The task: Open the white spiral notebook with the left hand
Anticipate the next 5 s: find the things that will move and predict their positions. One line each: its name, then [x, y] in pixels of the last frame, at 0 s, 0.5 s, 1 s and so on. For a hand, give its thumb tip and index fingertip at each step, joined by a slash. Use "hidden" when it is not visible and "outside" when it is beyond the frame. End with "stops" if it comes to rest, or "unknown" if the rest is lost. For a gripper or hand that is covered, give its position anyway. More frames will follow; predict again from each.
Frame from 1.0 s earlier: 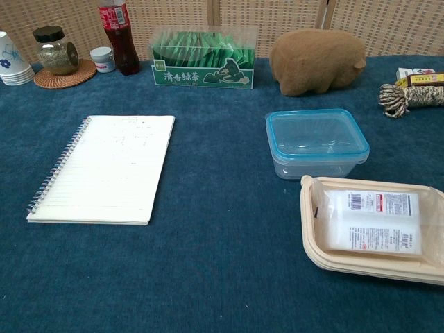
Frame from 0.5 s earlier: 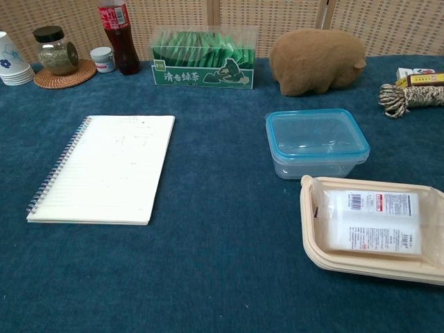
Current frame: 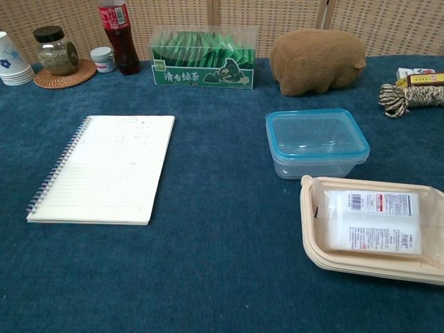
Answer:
white spiral notebook: [110, 168] [110, 168] [110, 168] [110, 168] [110, 168] [110, 168] [109, 162] [106, 151] [94, 154] [42, 178] [24, 189]
left robot hand: outside [16, 212]/[68, 131] [88, 224]/[135, 150] [110, 223]/[153, 152] [117, 224]/[160, 155] [123, 224]/[164, 155] [125, 214]/[158, 144] [113, 180]/[142, 127] [66, 153]/[88, 97] outside outside

